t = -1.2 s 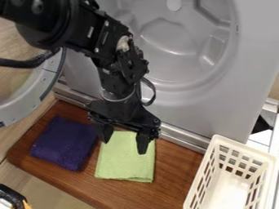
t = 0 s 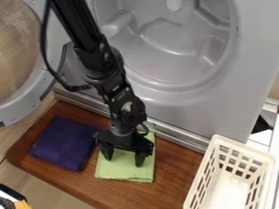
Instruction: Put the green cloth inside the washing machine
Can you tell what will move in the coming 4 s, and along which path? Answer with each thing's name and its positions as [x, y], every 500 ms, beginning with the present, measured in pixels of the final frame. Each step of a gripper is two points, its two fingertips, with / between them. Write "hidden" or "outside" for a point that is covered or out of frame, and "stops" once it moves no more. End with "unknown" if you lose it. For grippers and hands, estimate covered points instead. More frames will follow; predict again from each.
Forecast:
green cloth: [126, 156] [126, 157] [124, 159] [120, 144] [128, 106] [150, 79] [168, 69] [173, 67] [169, 70]
black robot gripper: [109, 160]/[139, 167] [114, 164]/[133, 168] [117, 165]/[125, 166] [110, 144]/[119, 146] [117, 104]/[125, 106] [139, 77]/[149, 79] [159, 66]/[171, 67] [161, 64]/[183, 66] [151, 64]/[184, 67]

